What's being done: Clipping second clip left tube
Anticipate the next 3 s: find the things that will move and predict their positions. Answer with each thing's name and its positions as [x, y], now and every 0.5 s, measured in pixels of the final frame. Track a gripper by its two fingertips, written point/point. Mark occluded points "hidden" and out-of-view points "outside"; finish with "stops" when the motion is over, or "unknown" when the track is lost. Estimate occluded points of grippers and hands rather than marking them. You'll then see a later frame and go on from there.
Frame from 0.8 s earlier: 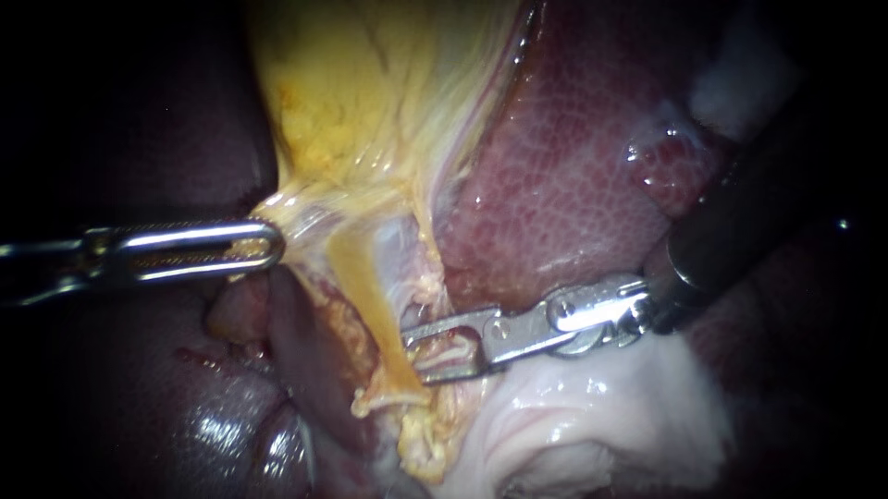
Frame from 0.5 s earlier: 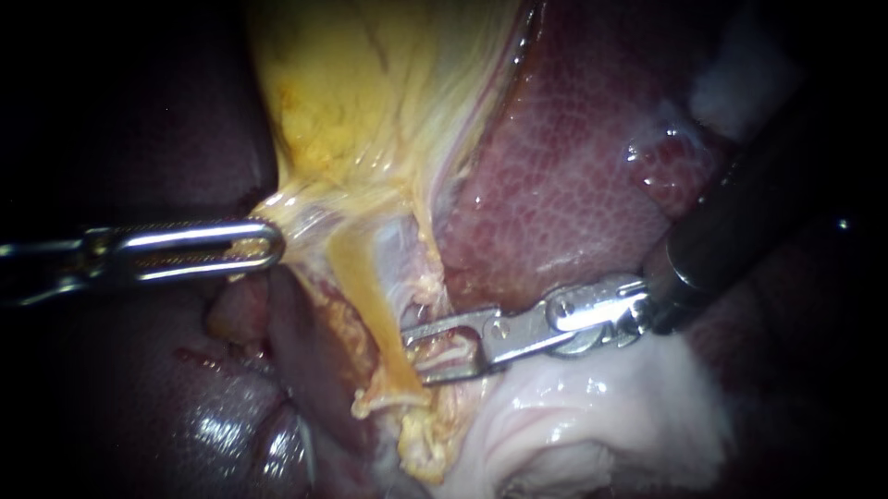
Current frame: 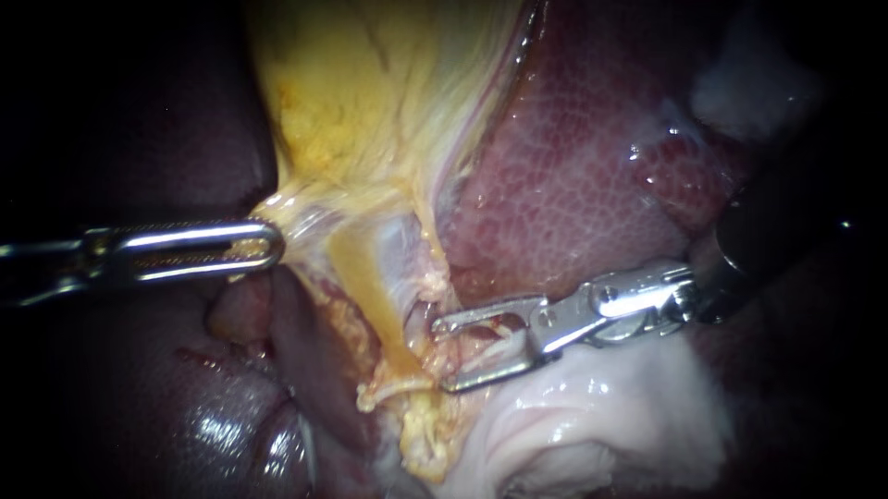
white surgical clip: [480, 347] [473, 348] [447, 356] [432, 376] [410, 394] [388, 401] [383, 396]
right gripper: [434, 324]/[447, 387] [422, 319]/[433, 388] [404, 330]/[407, 399] [393, 352]/[396, 423] [369, 371]/[377, 441] [339, 387]/[351, 432] [336, 398]/[341, 413]

